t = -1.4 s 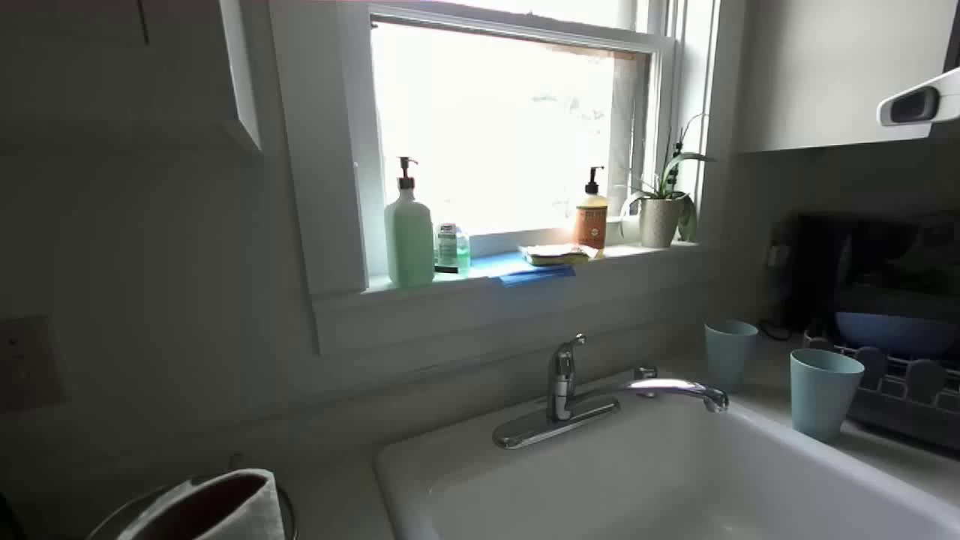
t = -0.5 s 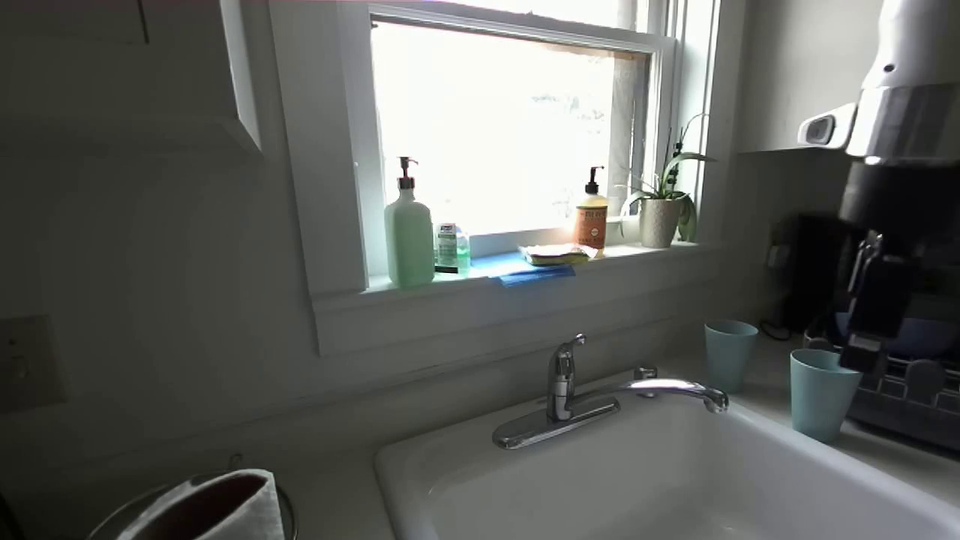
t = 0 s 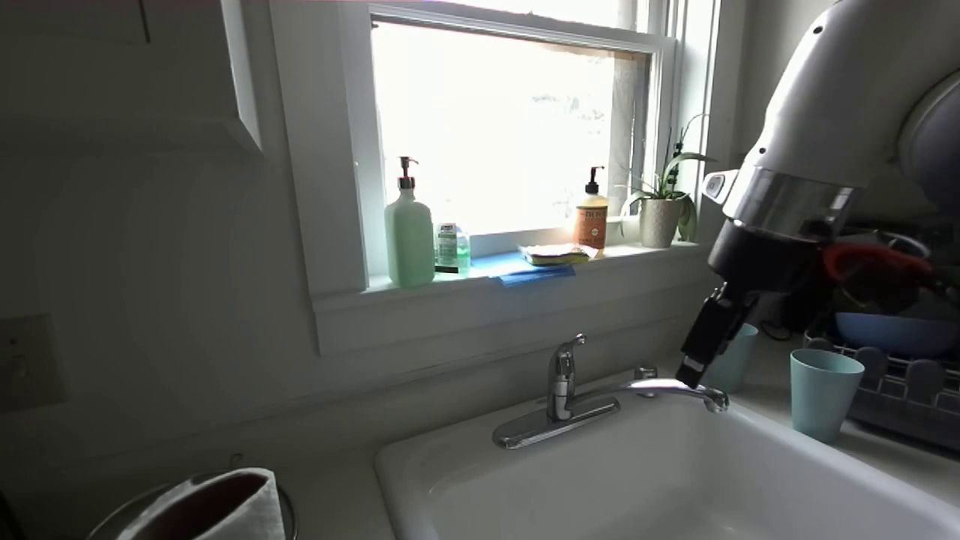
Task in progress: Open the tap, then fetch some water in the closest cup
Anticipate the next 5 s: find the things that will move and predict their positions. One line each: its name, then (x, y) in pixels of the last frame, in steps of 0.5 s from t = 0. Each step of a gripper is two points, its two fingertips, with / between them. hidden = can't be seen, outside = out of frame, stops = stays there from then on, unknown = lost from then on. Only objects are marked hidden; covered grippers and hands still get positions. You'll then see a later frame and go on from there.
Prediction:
gripper: (711, 350)/(685, 380) (640, 342)/(610, 367) (628, 333)/(596, 355) (607, 326)/(572, 345) (588, 341)/(556, 356) (579, 346)/(565, 353) (580, 343)/(570, 348) (578, 340)/(569, 344) (575, 340)/(569, 343) (591, 335)/(567, 350) (663, 296)/(634, 321)

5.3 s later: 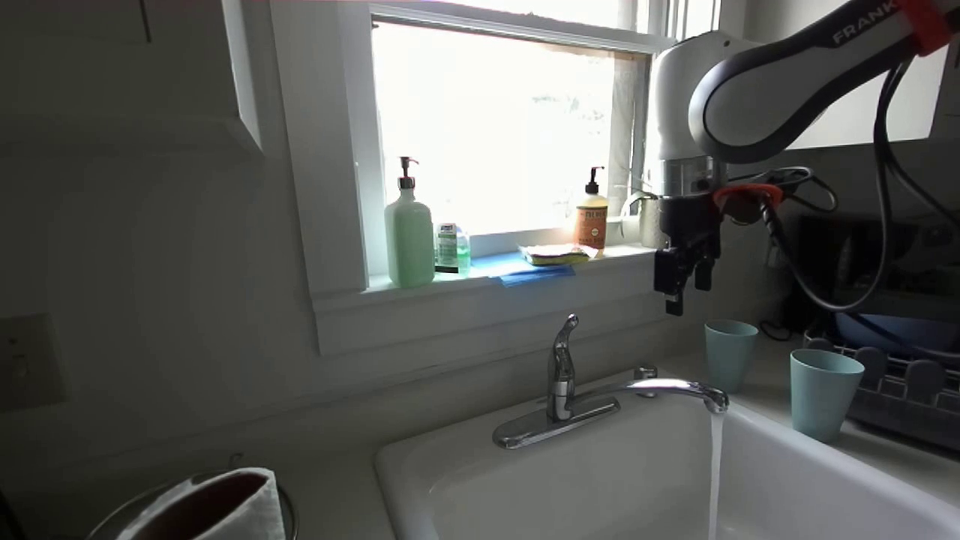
light blue cup: (823, 393) (823, 393) (823, 393) (823, 393) (823, 393) (823, 393) (823, 393) (817, 391) (804, 387) (793, 388) (778, 394)
gripper: (702, 289)/(675, 313) (752, 302)/(732, 317) (790, 298)/(766, 308) (794, 299)/(765, 309) (815, 324)/(772, 337) (832, 358)/(785, 370) (812, 362)/(765, 370) (797, 375)/(767, 380) (780, 382)/(775, 383) (776, 373)/(773, 374) (747, 380)/(743, 380)

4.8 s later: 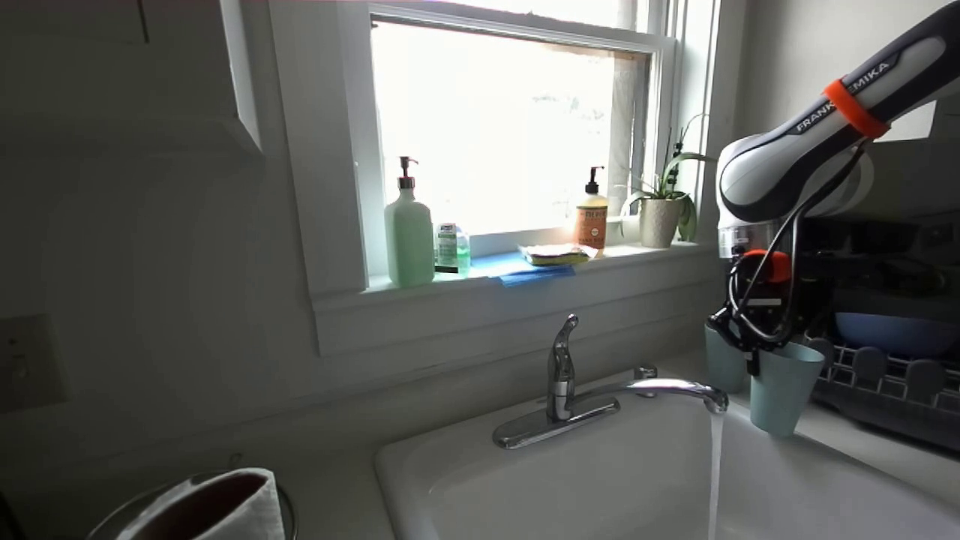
light blue cup: (783, 388) (772, 401) (760, 414) (747, 429) (734, 444) (721, 458) (719, 462) (717, 469) (715, 476) (717, 471) (721, 458)
gripper: (760, 375)/(756, 375) (734, 394)/(730, 394) (733, 398)/(729, 397) (729, 419)/(725, 419) (706, 440)/(702, 439) (693, 436)/(689, 435) (691, 437)/(688, 435) (686, 447)/(682, 446) (686, 458)/(682, 456) (686, 454)/(683, 452) (689, 443)/(685, 442)

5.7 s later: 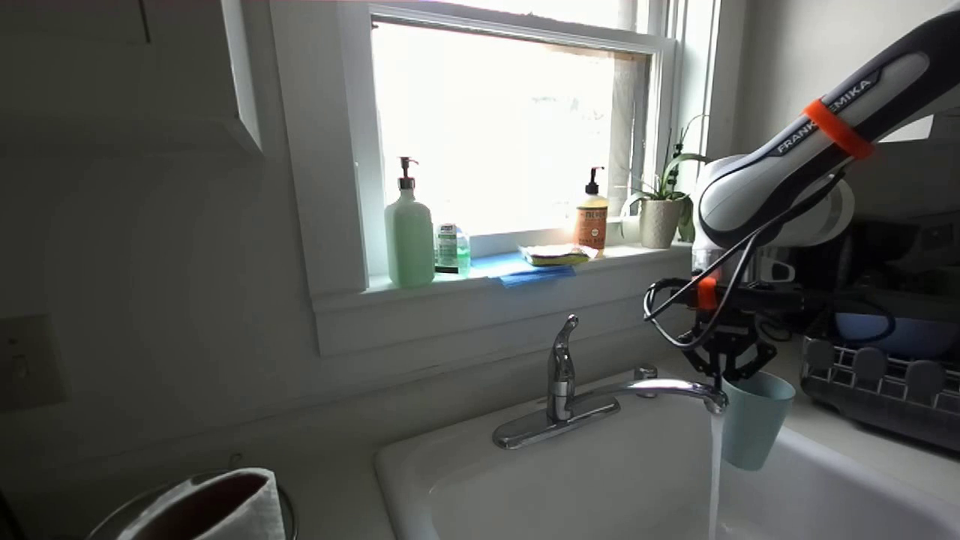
light blue cup: (754, 420) (794, 374) (812, 377) (829, 384) (838, 389) (839, 394) stops
gripper: (724, 402)/(721, 401) (768, 359)/(764, 359) (798, 354)/(795, 354) (819, 375)/(816, 375) (825, 382)/(823, 383) (827, 394)/(825, 395) (830, 391)/(814, 398) (826, 367)/(792, 381) (811, 340)/(776, 356) (794, 311)/(750, 323) (787, 298)/(736, 311)

